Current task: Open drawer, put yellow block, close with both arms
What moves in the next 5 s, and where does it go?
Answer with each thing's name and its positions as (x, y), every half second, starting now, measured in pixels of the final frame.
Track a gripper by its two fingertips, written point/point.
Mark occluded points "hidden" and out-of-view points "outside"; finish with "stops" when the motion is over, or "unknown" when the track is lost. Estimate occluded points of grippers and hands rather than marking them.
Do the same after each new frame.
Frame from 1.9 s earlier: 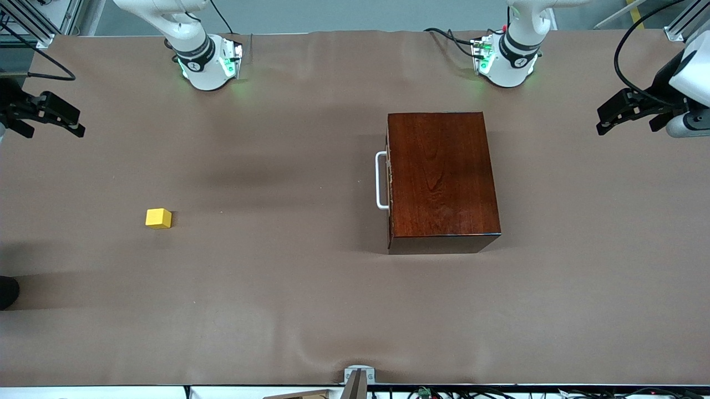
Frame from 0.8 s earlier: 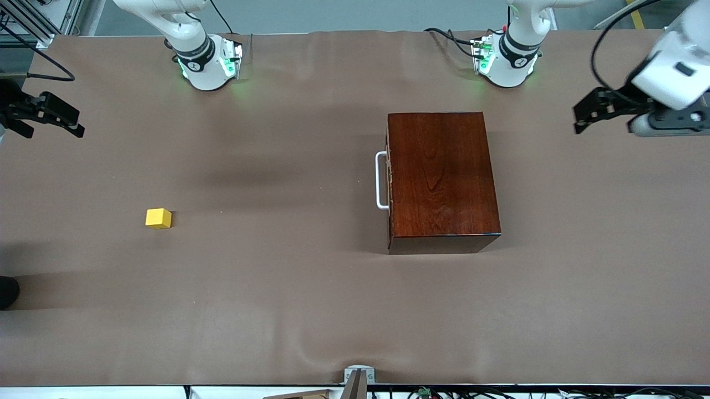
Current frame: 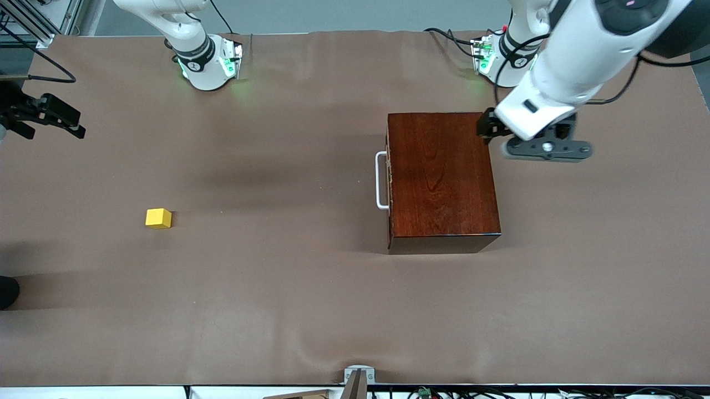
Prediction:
wooden drawer with white handle: (433, 182) (433, 182) (433, 182) (433, 182) (433, 182) (433, 182) (433, 182) (433, 182) (424, 182) (415, 182) (404, 182)
robot's left gripper: (488, 141)/(533, 143) (444, 152)/(487, 154) (399, 161)/(440, 160) (363, 168)/(401, 165) (341, 176)/(377, 170) (337, 181)/(371, 174) (346, 185)/(377, 180) (349, 187)/(379, 182) (349, 186)/(378, 182) (334, 186)/(364, 182) (317, 187)/(347, 182)
robot's right gripper: (35, 135)/(82, 134) (35, 135)/(82, 134) (35, 135)/(83, 134) (35, 135)/(83, 134) (35, 135)/(82, 134) (35, 135)/(82, 135) (38, 138)/(85, 138) (40, 140)/(86, 139) (42, 142)/(88, 142) (53, 154)/(96, 153) (59, 170)/(99, 172)

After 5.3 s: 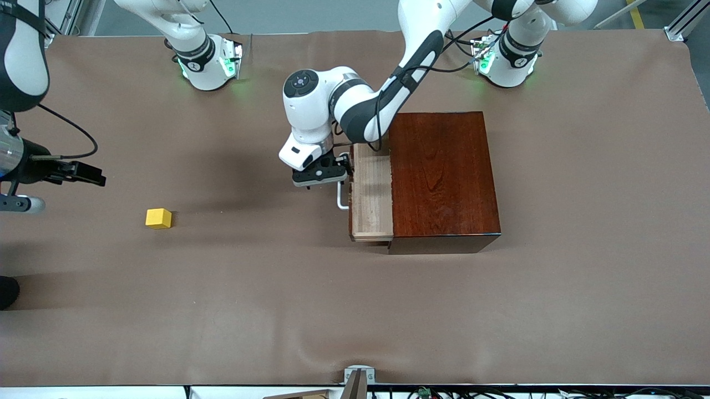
robot's left gripper: (309, 186)/(340, 182) (300, 184)/(331, 180) (294, 187)/(326, 183) (314, 191)/(351, 186) (375, 177)/(416, 166) (428, 163)/(473, 152) (498, 154)/(544, 144) (538, 149)/(584, 140) (572, 139)/(620, 133) (572, 137)/(621, 133) (567, 138)/(615, 135)
robot's right gripper: (63, 180)/(102, 182) (75, 193)/(112, 196) (93, 205)/(127, 208) (101, 208)/(134, 210) (112, 213)/(144, 215) (127, 217)/(157, 219) (132, 220)/(162, 221) (134, 220)/(162, 221) (146, 220)/(165, 220) stops

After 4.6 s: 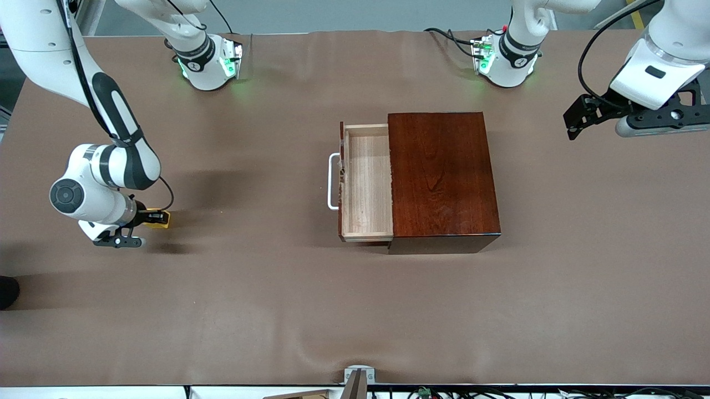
yellow block: (159, 218) (168, 217) (177, 216) (184, 214) (194, 211) (215, 206) (233, 194) (259, 179) (295, 165) (334, 159) (351, 163)
robot's left gripper: (572, 137)/(620, 133) (566, 138)/(615, 136) (561, 139)/(610, 136) (555, 139)/(604, 137) (558, 141)/(606, 138) (553, 142)/(601, 140) (551, 145)/(599, 143) (547, 144)/(594, 142) (546, 144)/(593, 142) (539, 147)/(585, 144) (535, 147)/(581, 144)
robot's right gripper: (146, 220)/(163, 220) (146, 220)/(163, 221) (158, 218)/(175, 220) (176, 212)/(193, 216) (181, 211)/(199, 216) (204, 206)/(222, 213) (223, 194)/(240, 204) (246, 178)/(262, 190) (282, 161)/(295, 176) (327, 153)/(335, 170) (346, 157)/(350, 175)

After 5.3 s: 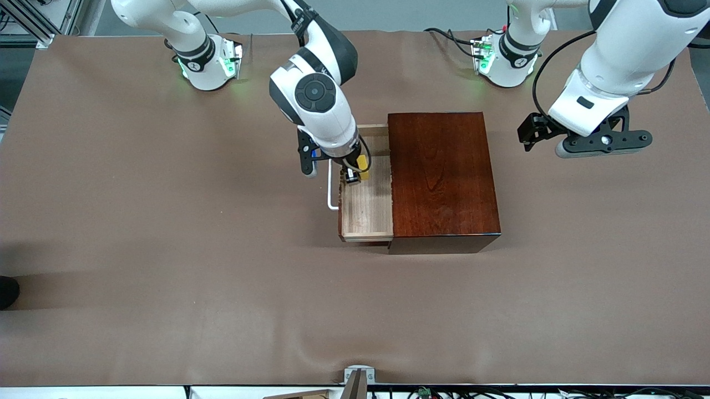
robot's left gripper: (527, 148)/(573, 144) (513, 151)/(557, 146) (484, 156)/(526, 150) (466, 156)/(507, 152) (433, 162)/(473, 156) (397, 174)/(435, 166) (359, 175)/(394, 165) (333, 176)/(366, 163) (304, 187)/(332, 171) (292, 200)/(315, 182) (298, 204)/(319, 186)
robot's right gripper: (353, 160)/(356, 178) (354, 164)/(357, 182) (357, 166)/(359, 183) (358, 163)/(360, 185) (360, 161)/(363, 191) (348, 165)/(351, 198) (326, 174)/(329, 209) (295, 182)/(301, 218) (265, 187)/(277, 222) (202, 192)/(221, 225) (159, 192)/(184, 222)

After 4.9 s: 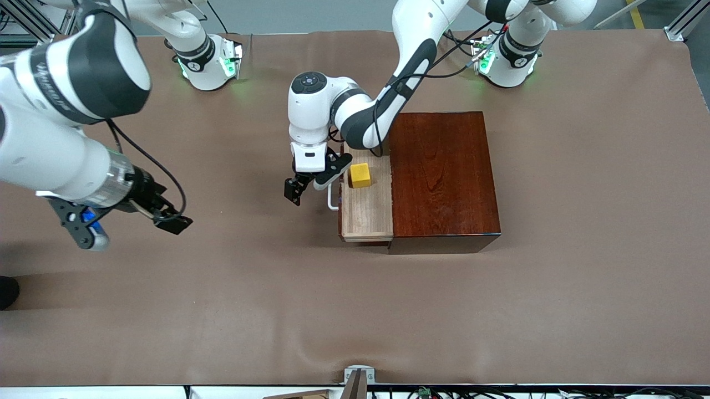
yellow block: (361, 175) (364, 175) (375, 175) hidden hidden hidden hidden hidden hidden hidden hidden
wooden drawer with white handle: (385, 182) (390, 182) (402, 182) (419, 182) (431, 182) stops
robot's left gripper: (296, 203)/(317, 185) (308, 207)/(327, 187) (320, 209)/(338, 187) (341, 209)/(356, 184) (358, 204)/(372, 178) (355, 202)/(370, 176) (342, 194)/(367, 170) (395, 198)/(428, 176) (473, 201)/(512, 181) (546, 187)/(591, 171) (593, 178)/(644, 168)
robot's right gripper: (164, 193)/(188, 223) (133, 179)/(164, 204) (109, 166)/(147, 182) (69, 150)/(113, 152) (59, 139)/(106, 132) (47, 135)/(94, 127) stops

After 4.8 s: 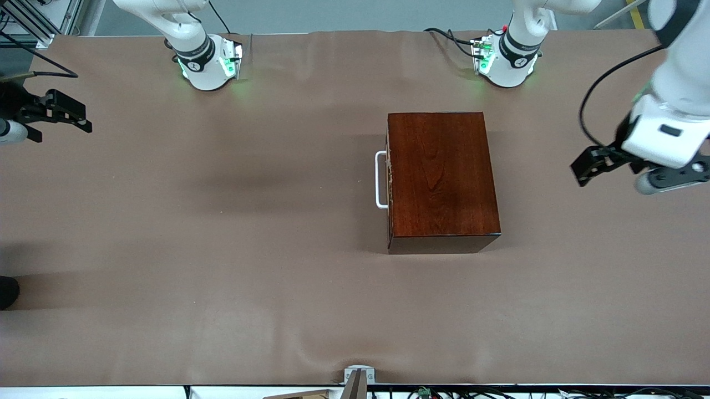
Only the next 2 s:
robot's left gripper: (582, 183)/(632, 171) (592, 165)/(643, 158) (589, 144)/(638, 141) (593, 131)/(643, 131) (599, 122)/(650, 122)

